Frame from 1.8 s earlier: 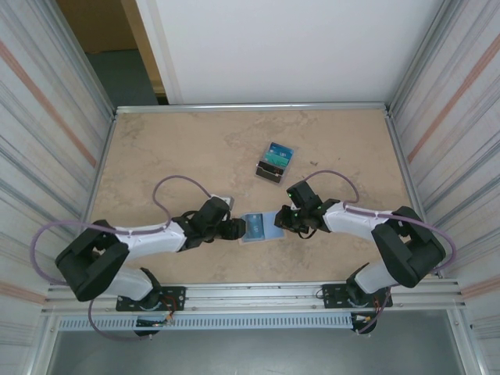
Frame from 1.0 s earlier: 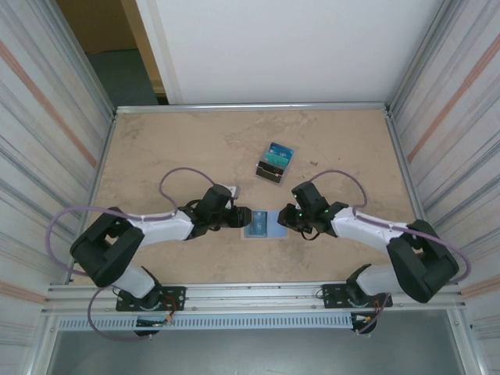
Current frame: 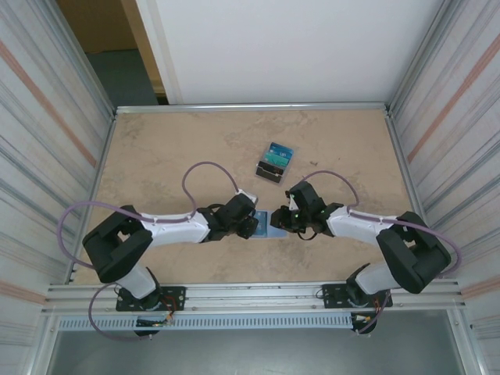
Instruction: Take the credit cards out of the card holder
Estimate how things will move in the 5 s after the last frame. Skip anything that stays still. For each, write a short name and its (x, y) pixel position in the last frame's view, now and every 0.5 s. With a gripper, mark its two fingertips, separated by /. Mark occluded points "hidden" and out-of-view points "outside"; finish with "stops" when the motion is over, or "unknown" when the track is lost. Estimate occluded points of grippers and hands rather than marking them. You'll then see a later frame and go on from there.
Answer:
robot's right gripper: (271, 222)/(276, 223) (267, 223)/(271, 224) (265, 223)/(268, 224) (262, 224)/(265, 225) (262, 223)/(264, 224) (264, 226)/(265, 226) (262, 225)/(264, 226) (263, 226)/(264, 226) (268, 227)/(269, 227) (272, 224)/(273, 224) (274, 224)/(275, 224)

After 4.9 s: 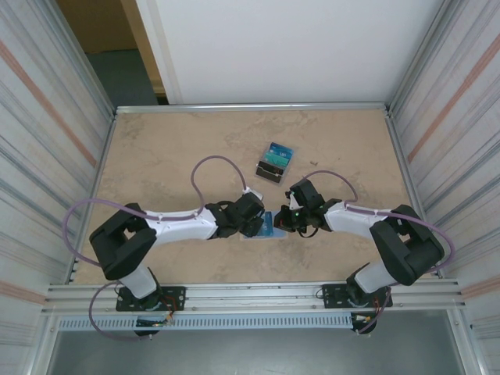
blue credit card: (264, 223) (264, 223) (264, 223) (265, 223) (266, 222) (274, 222) (282, 220) (288, 202) (295, 176) (289, 163) (284, 151)
robot's left gripper: (240, 210)/(257, 219) (240, 213)/(255, 222) (240, 213)/(255, 222) (242, 215)/(256, 223) (242, 215)/(256, 223) (241, 215)/(256, 222) (235, 210)/(251, 218) (225, 205)/(248, 214) (212, 203)/(239, 210) (208, 199)/(234, 205) (212, 190)/(239, 199)
robot's right gripper: (274, 225)/(274, 225) (272, 222)/(277, 224) (269, 222)/(274, 224) (266, 222)/(270, 224) (267, 221)/(268, 222) (273, 220)/(273, 220) (284, 218)/(284, 218) (291, 201)/(291, 201) (297, 174)/(297, 174) (289, 149)/(290, 149) (284, 141)/(285, 141)

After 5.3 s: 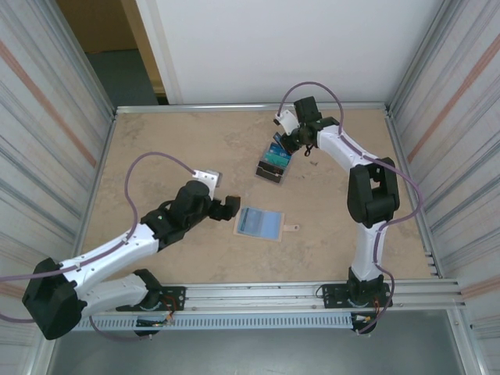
robot's left gripper: (209, 187)/(236, 195) (204, 185)/(231, 191) (204, 185)/(230, 191) (204, 185)/(230, 191) (203, 184)/(230, 189) (199, 182)/(226, 186) (180, 189)/(207, 185) (172, 195)/(199, 189) (173, 196)/(200, 190) (175, 197)/(201, 192) (176, 198)/(203, 193)
robot's right gripper: (284, 141)/(284, 141) (283, 145)/(283, 145) (280, 150)/(280, 149) (277, 154)/(279, 153) (281, 150)/(287, 146) (282, 150)/(295, 145) (249, 196)/(276, 185) (244, 219)/(262, 214) (242, 227)/(255, 224) (243, 226)/(251, 224) (246, 231)/(252, 230)

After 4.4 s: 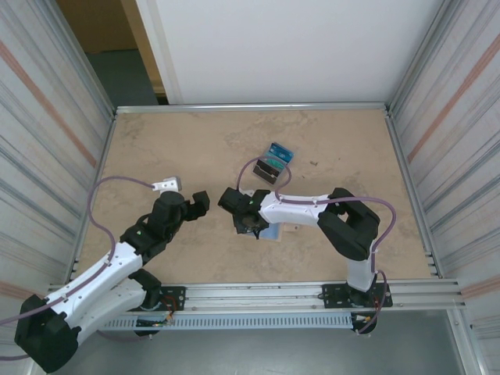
robot's left gripper: (175, 197)/(201, 192) (176, 198)/(202, 193) (179, 198)/(205, 193) (184, 195)/(211, 193) (199, 197)/(226, 201) (204, 199)/(231, 205) (211, 204)/(237, 210) (217, 206)/(243, 215) (218, 212)/(243, 223) (223, 214)/(248, 226) (223, 214)/(247, 226)
robot's right gripper: (242, 226)/(253, 224) (246, 228)/(251, 227) (253, 233)/(258, 232) (272, 230)/(278, 229) (277, 226)/(283, 226) (264, 236)/(270, 236) (267, 238)/(272, 239) (271, 236)/(275, 236) (271, 227)/(274, 227) (262, 225)/(265, 226) (264, 227)/(266, 228)

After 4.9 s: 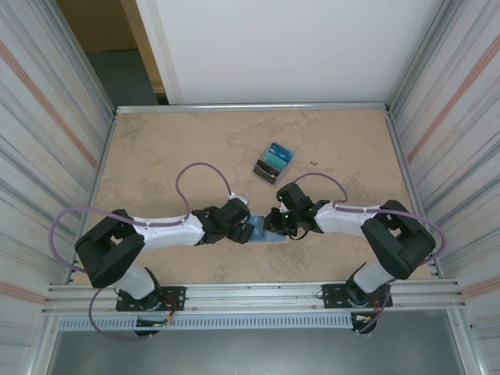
blue credit card: (255, 228) (255, 228) (255, 228) (255, 227) (255, 227) (258, 227) (261, 227) (262, 227) stops

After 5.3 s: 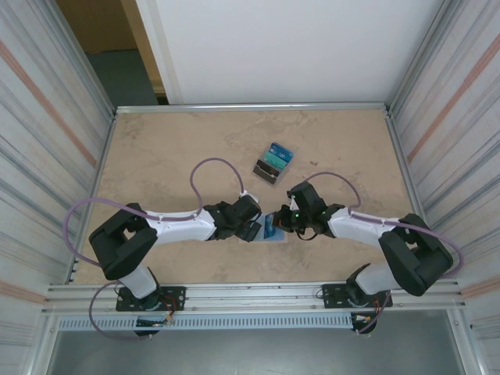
blue credit card: (270, 225) (281, 205) (287, 169) (284, 142) (283, 144) (281, 147) (280, 151) (280, 155) stops
robot's left gripper: (231, 209)/(253, 224) (227, 203)/(252, 218) (212, 193)/(239, 203) (200, 199)/(227, 206) (198, 200)/(225, 205) (199, 199)/(225, 205) (198, 199)/(225, 204) (199, 200)/(226, 205) (199, 200)/(226, 205) (199, 199)/(225, 205) (193, 197)/(220, 199)
robot's right gripper: (272, 222)/(273, 223) (282, 204)/(283, 204) (289, 164)/(290, 164) (287, 142)/(287, 141) (284, 141)/(285, 141) (280, 146)/(280, 146) (277, 150)/(278, 150) (275, 154)/(275, 154) (278, 154)/(281, 152) (282, 150)/(285, 148) (282, 161)/(287, 159)

